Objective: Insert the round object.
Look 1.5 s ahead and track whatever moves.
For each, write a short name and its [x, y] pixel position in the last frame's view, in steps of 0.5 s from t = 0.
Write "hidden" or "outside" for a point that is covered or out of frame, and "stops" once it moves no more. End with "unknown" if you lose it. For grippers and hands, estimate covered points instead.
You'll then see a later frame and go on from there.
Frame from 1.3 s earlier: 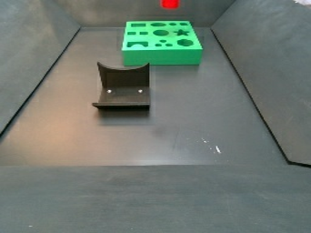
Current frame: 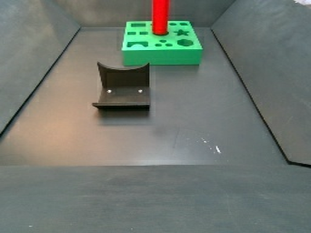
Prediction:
red cylindrical peg: [160, 16] [163, 17] [165, 18] [166, 19]

